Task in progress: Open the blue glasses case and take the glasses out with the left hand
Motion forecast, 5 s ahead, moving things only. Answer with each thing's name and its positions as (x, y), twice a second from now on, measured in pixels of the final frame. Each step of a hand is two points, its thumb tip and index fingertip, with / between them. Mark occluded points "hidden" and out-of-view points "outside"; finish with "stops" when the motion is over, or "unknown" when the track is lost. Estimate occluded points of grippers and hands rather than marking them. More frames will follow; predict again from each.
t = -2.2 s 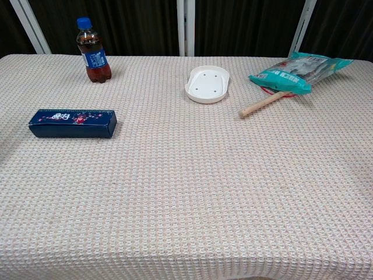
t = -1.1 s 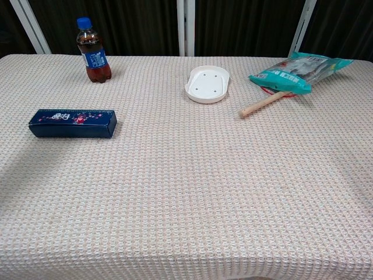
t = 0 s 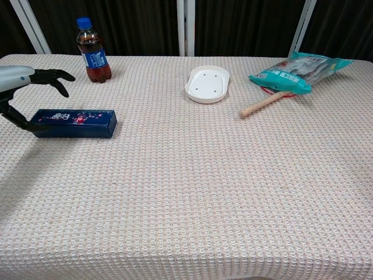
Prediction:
blue glasses case: (73, 123) (73, 123) (74, 122) (78, 119) (79, 116) (79, 114) (79, 114) (79, 113) (80, 111) (81, 107) (82, 107)
left hand: (50, 127)/(68, 97) (55, 124)/(69, 103) (57, 124)/(69, 107) (62, 118)/(69, 104) (63, 105)/(73, 93) (64, 94)/(75, 75) (64, 99)/(75, 65) (61, 106)/(73, 66) (60, 91)/(65, 57) (50, 68)/(48, 52) (47, 91)/(51, 83)

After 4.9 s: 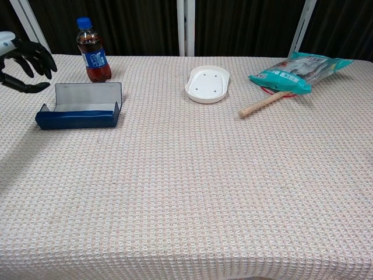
blue glasses case: (82, 107) (82, 108) (80, 111) (80, 120) (84, 131) (101, 135) (116, 129) (121, 124) (121, 124) (120, 125) (116, 129)
black wire-frame glasses: hidden hidden hidden hidden hidden (116, 124) (127, 116) (131, 111) (131, 111) (129, 112) (119, 116)
left hand: (50, 84)/(50, 79) (37, 117)/(54, 102) (37, 126)/(46, 120) (48, 141)/(56, 134) (82, 152)/(91, 147) (119, 144)/(126, 141) (132, 123)/(137, 123) (127, 99)/(131, 101) (131, 89)/(143, 86) (122, 97)/(128, 98) (104, 95)/(108, 98)

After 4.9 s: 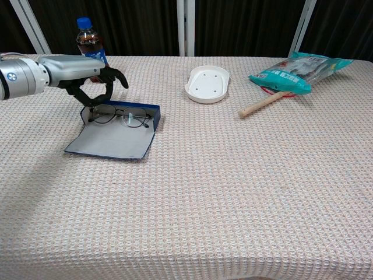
blue glasses case: (116, 129) (114, 132) (114, 132) (114, 132) (114, 132) (112, 130) (113, 121) (115, 113) (110, 118) (105, 123) (105, 124)
black wire-frame glasses: (119, 116) (115, 118) (115, 118) (115, 118) (115, 118) (114, 116) (114, 105) (113, 114) (105, 144) (101, 145) (101, 145)
left hand: (106, 97)/(108, 100) (97, 88)/(107, 89) (105, 109)/(117, 95) (117, 110)/(127, 99) (120, 110)/(127, 103) (120, 108)/(125, 103) (121, 96)/(126, 91) (122, 86)/(127, 80) (116, 93)/(122, 85) (109, 98)/(117, 83) (103, 94)/(115, 62)

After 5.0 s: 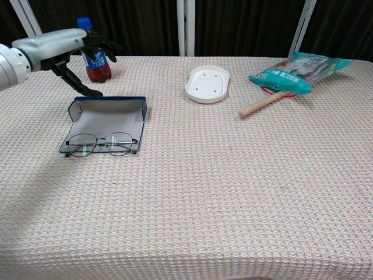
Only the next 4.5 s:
black wire-frame glasses: (101, 145) (101, 145) (101, 145) (101, 145) (102, 144) (103, 142) (102, 140) (71, 116) (14, 110) (21, 128)
left hand: (103, 94)/(115, 62) (65, 141)/(86, 106) (91, 151)/(107, 118) (98, 149)/(109, 128) (104, 144)/(107, 135) (106, 140)/(105, 137) (104, 136)/(104, 134) (71, 114)/(70, 111) (13, 106)/(14, 103) (15, 121)/(23, 112)

